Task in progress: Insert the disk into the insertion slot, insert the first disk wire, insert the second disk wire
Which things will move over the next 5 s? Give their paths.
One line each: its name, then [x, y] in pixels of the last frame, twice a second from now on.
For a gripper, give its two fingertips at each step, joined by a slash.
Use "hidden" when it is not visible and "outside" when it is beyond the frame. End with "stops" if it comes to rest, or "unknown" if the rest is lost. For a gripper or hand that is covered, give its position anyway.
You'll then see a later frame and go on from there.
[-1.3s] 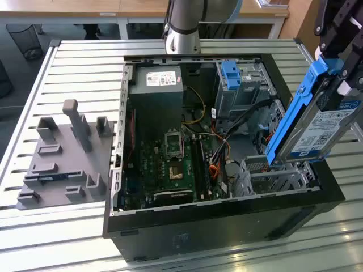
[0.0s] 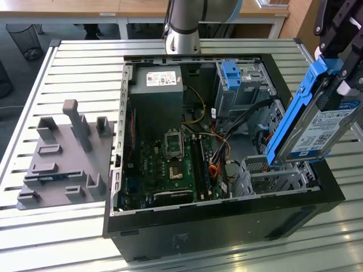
hard disk in blue caddy: [320, 117] [316, 118] [312, 119] [308, 120] [305, 121] [303, 122] [302, 123] [301, 124] [298, 127] [296, 128] [294, 129]
black two-finger gripper: [325, 108]/[320, 92] [320, 109]/[315, 94] [315, 111]/[310, 96] [310, 112]/[306, 98] [306, 113]/[302, 99] [304, 114]/[300, 100] [303, 115]/[299, 102] [302, 118]/[298, 104] [298, 121]/[294, 108] [295, 123]/[291, 110] [292, 124]/[289, 111]

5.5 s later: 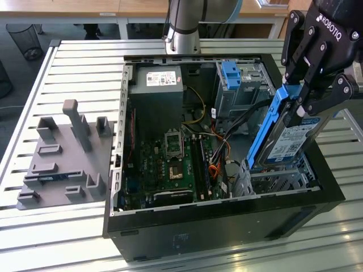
hard disk in blue caddy: [292, 130] [291, 131] [290, 133] [289, 135] [288, 137] [286, 139] [285, 141] [283, 143] [282, 145] [280, 147] [279, 149]
black two-finger gripper: [290, 125]/[287, 112] [290, 127]/[286, 114] [289, 129]/[285, 116] [287, 131]/[284, 119] [286, 134]/[282, 121] [284, 136]/[280, 124] [282, 139]/[279, 127] [280, 141]/[277, 129] [279, 144]/[276, 132] [278, 146]/[275, 135] [276, 148]/[274, 137]

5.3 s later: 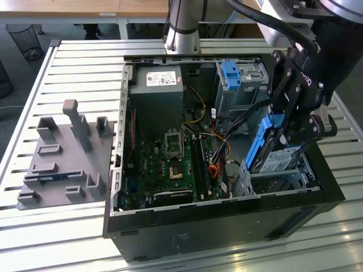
hard disk in blue caddy: [278, 150] [277, 151] [276, 153] [276, 154] [275, 155] [274, 156] [273, 157] [272, 159] [271, 160] stops
black two-finger gripper: [276, 149]/[273, 138] [275, 151]/[272, 140] [273, 153]/[271, 142] [272, 154]/[270, 144] [272, 156]/[269, 145] [271, 157]/[268, 146] [270, 158]/[267, 148] [269, 160]/[266, 149] [268, 162]/[265, 151] [267, 163]/[264, 153] [267, 164]/[264, 154]

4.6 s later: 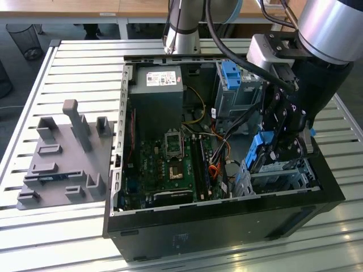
hard disk in blue caddy: [271, 162] [270, 162] [270, 163] [269, 164] [269, 165] [268, 166] [267, 167] stops
black two-finger gripper: [267, 163]/[264, 153] [267, 164]/[264, 154] [266, 165]/[263, 155] [266, 166]/[263, 156] [265, 168]/[262, 157] [264, 169]/[262, 158] [264, 169]/[261, 159] [263, 170]/[261, 160] stops

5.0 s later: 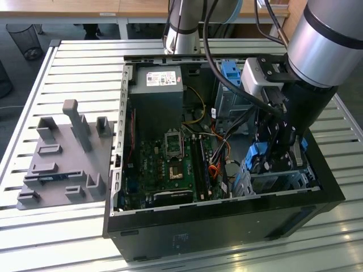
hard disk in blue caddy: [266, 169] [265, 170] [265, 170] [264, 171] [261, 176] [258, 181] stops
black two-finger gripper: [262, 172]/[260, 162] [262, 173]/[259, 163] [261, 174]/[259, 163] [261, 176]/[258, 163] [261, 174]/[258, 160] [261, 172]/[259, 157] [261, 167]/[259, 155] [261, 164]/[259, 154] stops

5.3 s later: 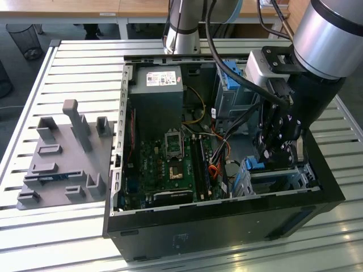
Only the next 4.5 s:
black two-finger gripper: [263, 163]/[261, 153] [267, 162]/[266, 153] [271, 162]/[269, 152] [272, 159]/[271, 150] [274, 154]/[272, 145] [273, 151]/[271, 141] [272, 147]/[271, 138] [274, 145]/[272, 136] [275, 143]/[273, 134] [276, 142]/[275, 133]

